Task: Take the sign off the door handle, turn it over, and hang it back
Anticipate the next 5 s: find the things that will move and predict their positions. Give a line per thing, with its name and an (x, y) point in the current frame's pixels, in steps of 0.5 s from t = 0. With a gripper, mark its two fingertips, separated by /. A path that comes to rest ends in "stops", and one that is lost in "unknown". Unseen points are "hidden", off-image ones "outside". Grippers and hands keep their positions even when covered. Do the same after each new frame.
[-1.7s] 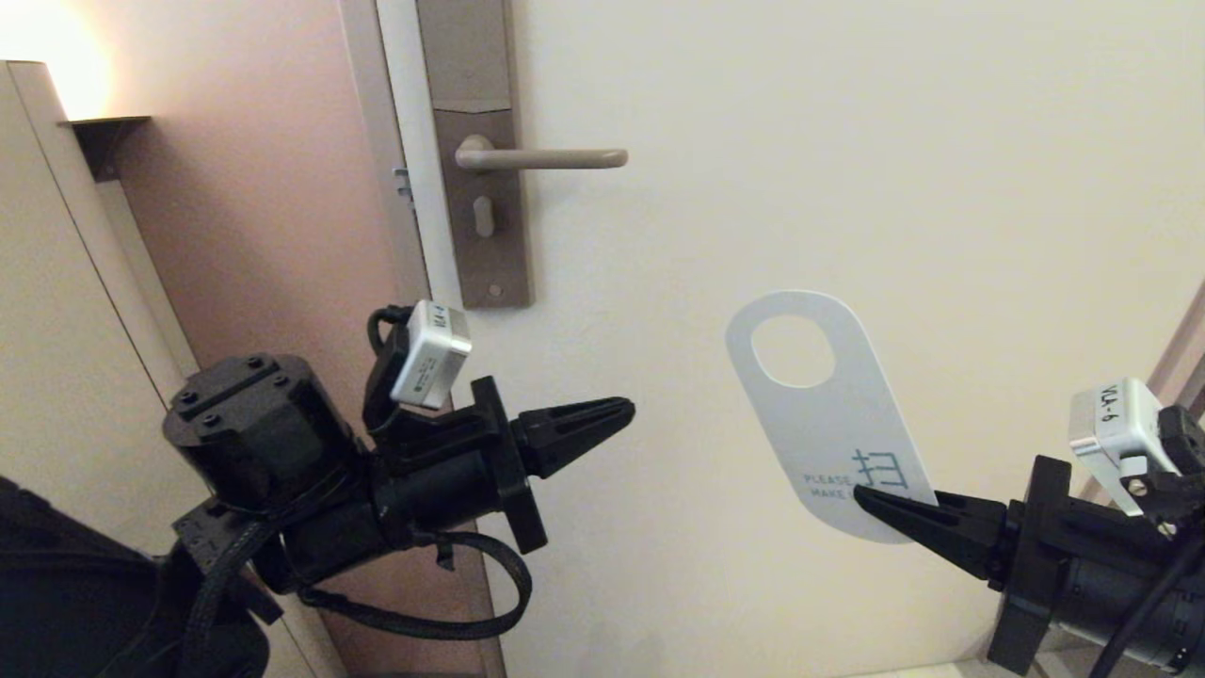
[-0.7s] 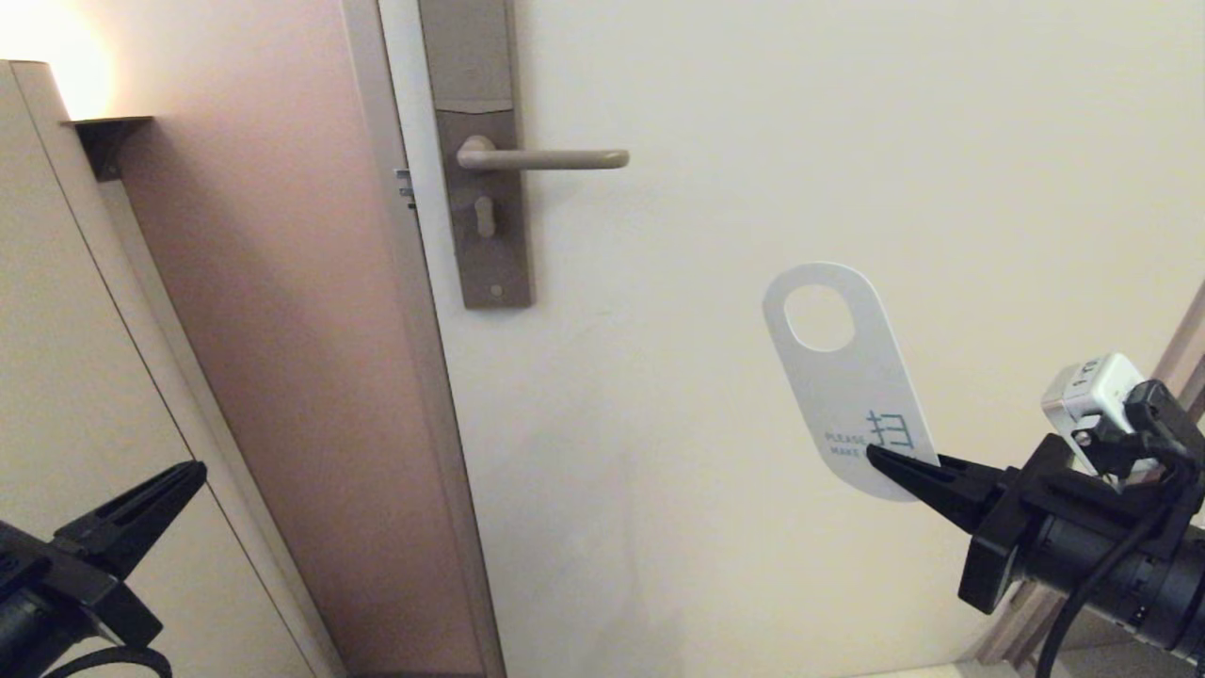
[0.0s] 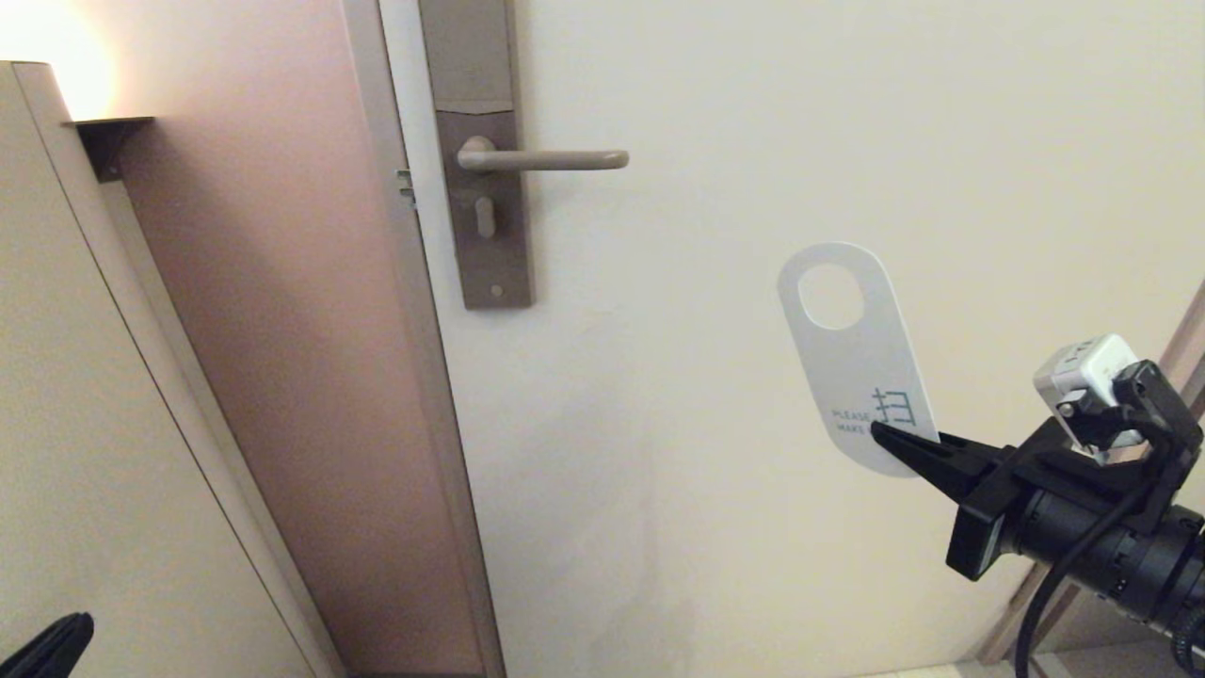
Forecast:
robot's left gripper: (77, 626)/(80, 627) outside outside outside outside outside outside outside outside outside outside

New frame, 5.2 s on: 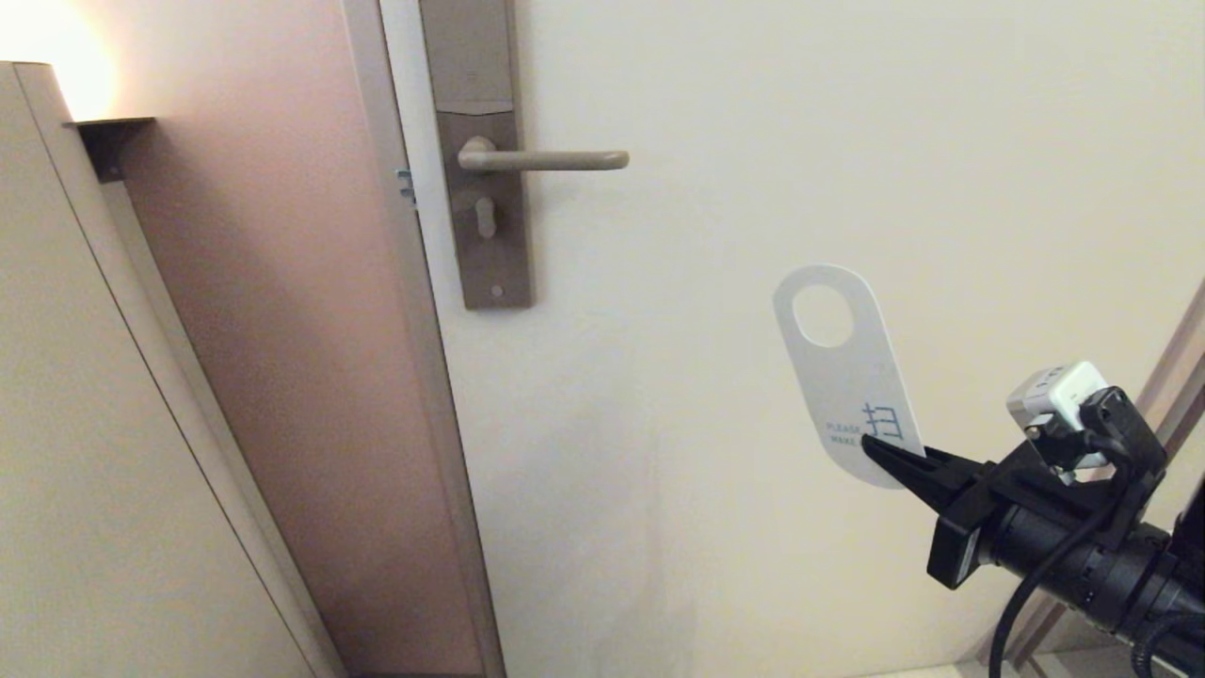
two-sided door hanger sign: (849, 377) (846, 314) (830, 269) (799, 262) (768, 255) (739, 247) (717, 241) (695, 235) (679, 230) (664, 225) (649, 220)
robot's right gripper: (866, 437)/(868, 436) (855, 378)/(857, 377) (836, 337)/(838, 336) (811, 313)/(813, 312) (771, 310)/(773, 309) (748, 310)/(749, 309) (725, 298)/(727, 297) (708, 291)/(709, 290) (695, 271)/(697, 271) (680, 268)/(681, 267) (663, 275)/(665, 275)

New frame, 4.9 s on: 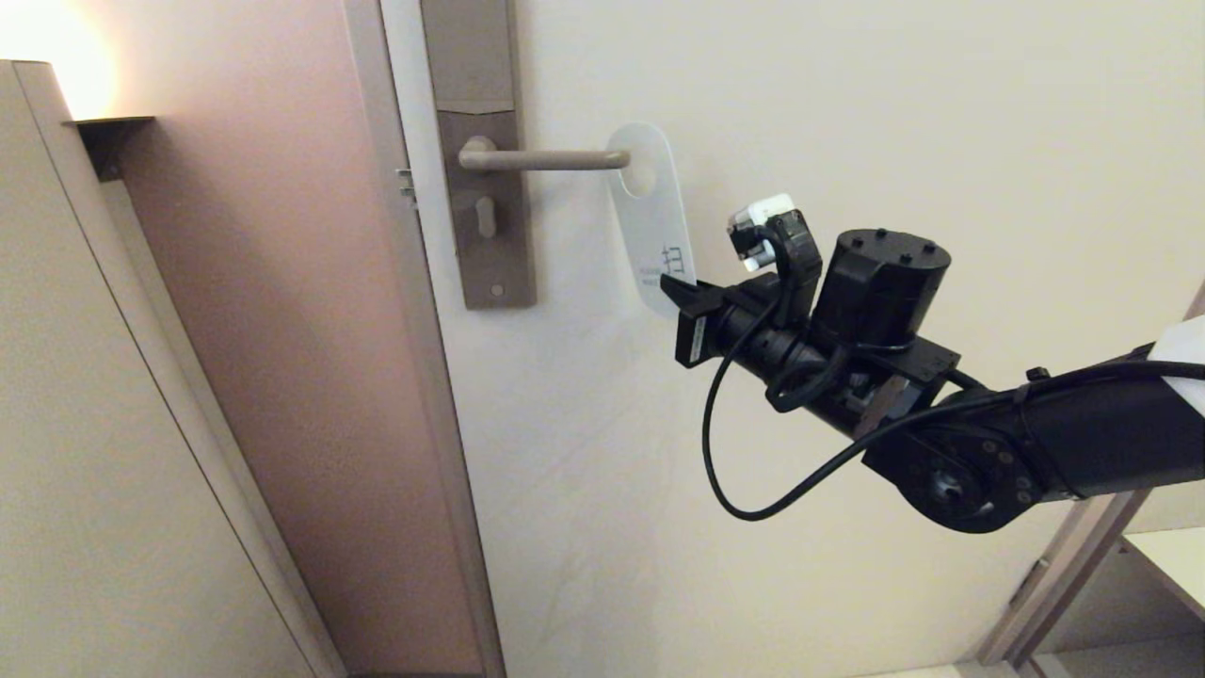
two-sided door hanger sign: (651, 220) (634, 216) (617, 212) (607, 208) (602, 203) (591, 209) (574, 222) (570, 225) stops
robot's right gripper: (665, 274)/(667, 273) (631, 274)/(632, 273) (612, 280)/(614, 279) (615, 271)/(617, 270) (604, 263)/(606, 262) (619, 278)/(621, 277) (589, 290)/(591, 289) (574, 296)/(576, 295) (550, 307)/(600, 288) (550, 314)/(631, 283) (571, 318)/(664, 283)

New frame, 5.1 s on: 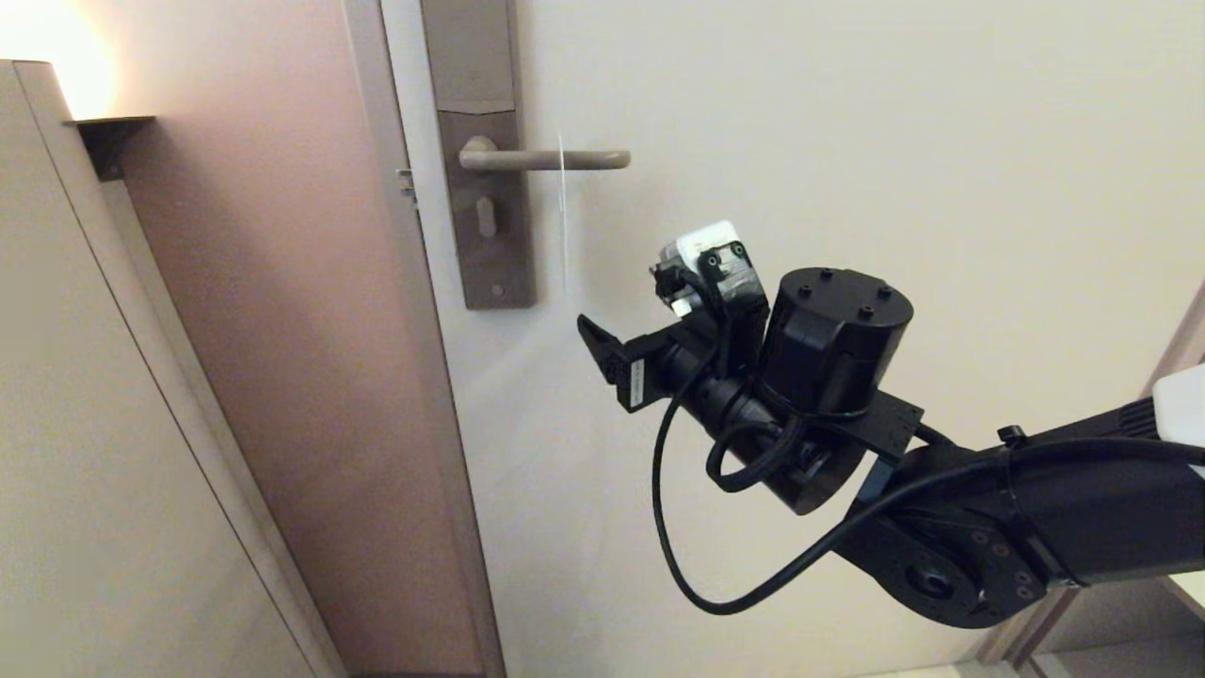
two-sided door hanger sign: (563, 230) (563, 230) (563, 230) (559, 230) (549, 230) (550, 231) (553, 232) (546, 231) (537, 230) (530, 230) (520, 228)
robot's right gripper: (580, 314)/(658, 284) (613, 285)/(615, 284) (585, 265)/(588, 264) (563, 249)/(565, 249) (542, 270)/(544, 269) (553, 294)/(555, 293) (601, 291)/(602, 290) (594, 267)/(597, 266) (535, 266)/(537, 265) (520, 263)/(522, 262) (511, 249)/(513, 249)

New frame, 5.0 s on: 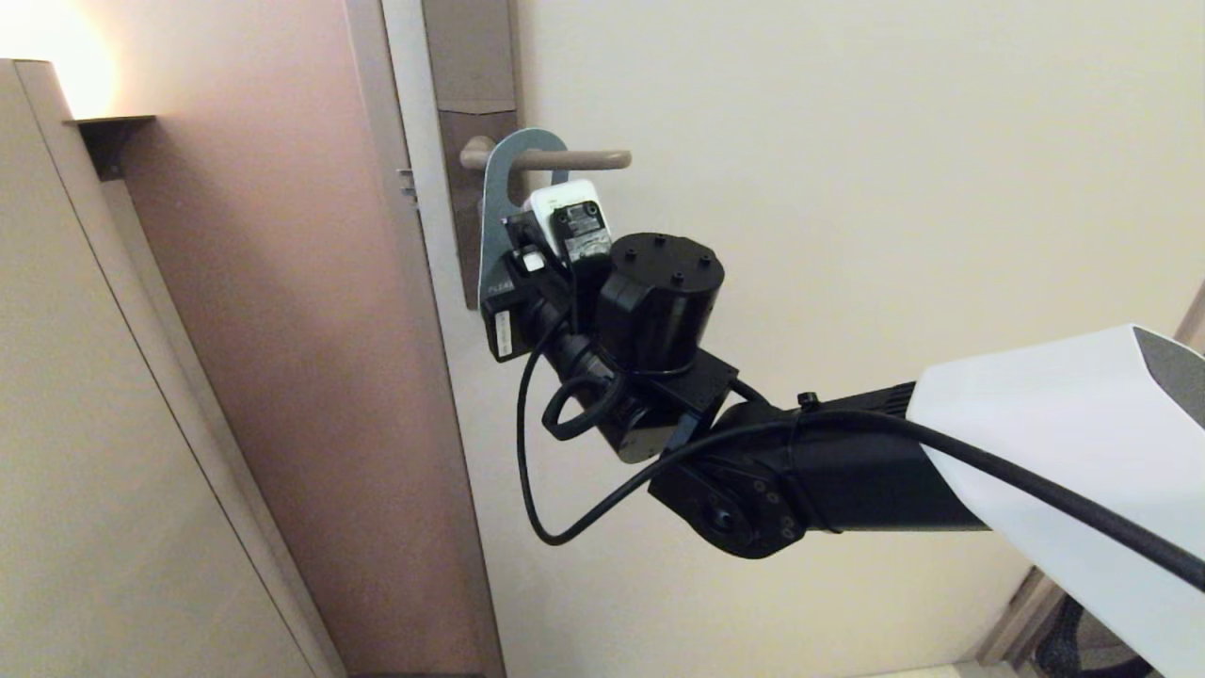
two-sided door hanger sign: (520, 228) (490, 228) stops
robot's right gripper: (511, 249)/(513, 249) (493, 244)/(495, 244) (490, 247)/(492, 246) (490, 239)/(493, 238) (448, 244)/(450, 243) (450, 263)/(453, 262) (491, 236)/(493, 236) (498, 249)/(500, 249) (541, 267)/(543, 266) (770, 260)/(771, 259) (951, 283)/(953, 283)

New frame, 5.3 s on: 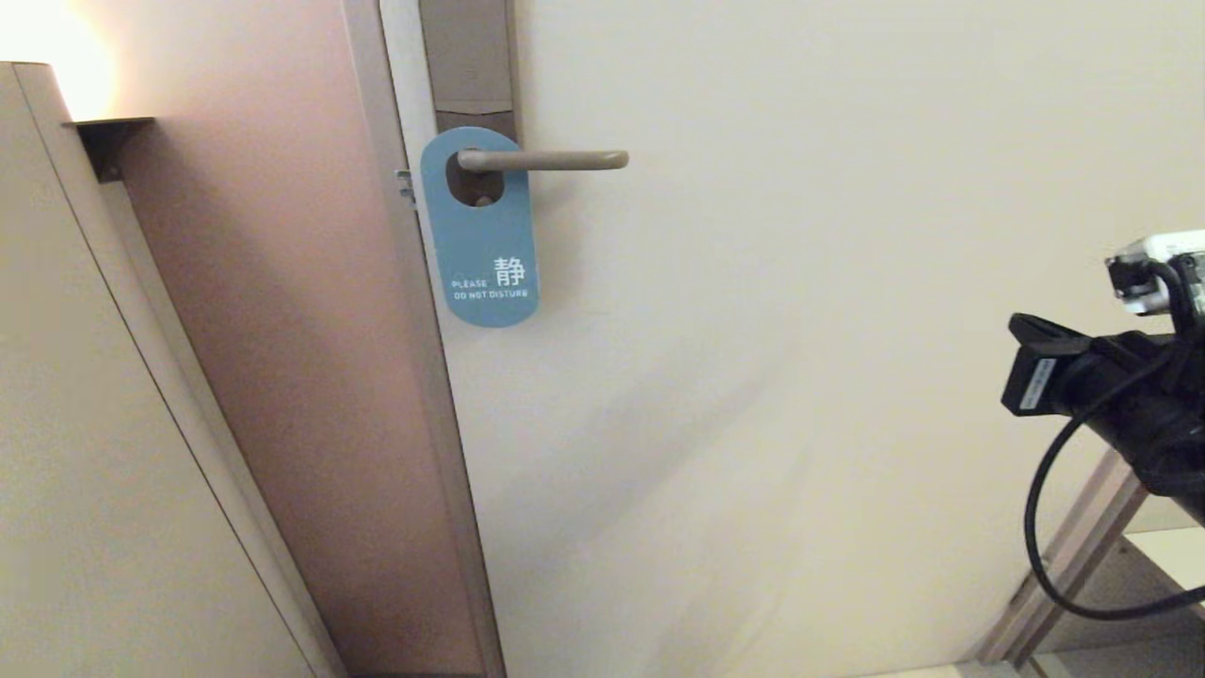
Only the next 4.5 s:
robot's right gripper: (1011, 314)/(1014, 314) (1110, 382)/(1112, 382) (1122, 421)/(1125, 421) (1050, 389)/(1053, 388) (1016, 391)/(1019, 391) (1075, 486)/(1078, 486) (1169, 613)/(1172, 613) outside outside outside

